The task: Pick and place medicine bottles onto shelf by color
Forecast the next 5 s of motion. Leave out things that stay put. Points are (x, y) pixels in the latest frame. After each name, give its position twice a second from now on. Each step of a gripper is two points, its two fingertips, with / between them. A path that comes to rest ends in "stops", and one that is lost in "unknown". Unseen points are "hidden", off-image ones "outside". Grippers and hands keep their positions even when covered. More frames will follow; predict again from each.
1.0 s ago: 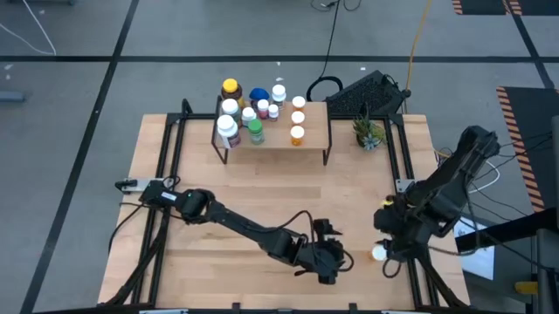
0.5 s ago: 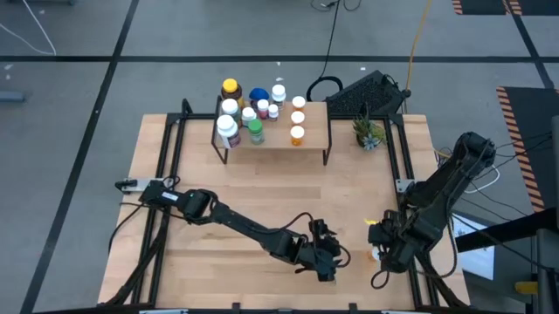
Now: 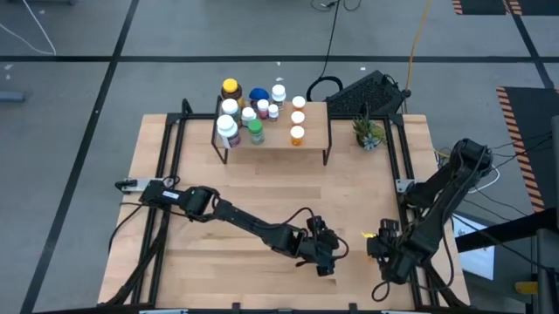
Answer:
orange pill bottle with white cap: (376, 255) hidden hidden hidden hidden (319, 114) stops
robot's left gripper: (333, 231)/(339, 255) (316, 215)/(323, 238) (277, 180)/(290, 204) (270, 183)/(279, 205) (268, 173)/(276, 193) (269, 167)/(277, 187) (278, 159)/(288, 179) (277, 160)/(282, 172) (233, 159)/(233, 160) (213, 157)/(213, 158) (210, 160)/(210, 160)
robot's right gripper: (379, 261)/(379, 243) (378, 257)/(378, 244) (352, 232)/(353, 219) (326, 144)/(330, 133) (320, 124)/(324, 115) (315, 122)/(319, 110) (316, 119)/(321, 104) (315, 145)/(317, 128) (318, 182)/(317, 169) (341, 183)/(339, 170) (351, 185)/(350, 172)

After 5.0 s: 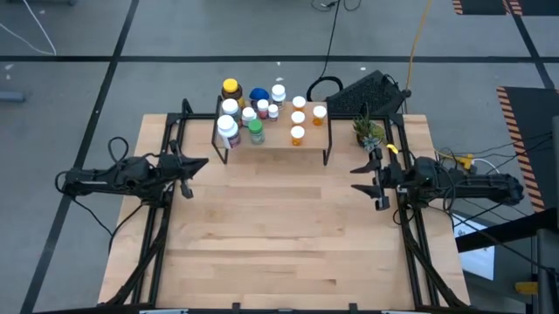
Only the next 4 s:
robot's left gripper: (210, 160)/(210, 160) (211, 162)/(211, 162) (212, 163)/(212, 164) (213, 163)/(214, 164) (217, 163)/(217, 163) (218, 165)/(218, 166) stops
robot's right gripper: (351, 185)/(350, 172) (351, 185)/(350, 173) (351, 188)/(349, 176) (358, 189)/(355, 177) (358, 190)/(355, 178) (354, 192)/(352, 180) stops

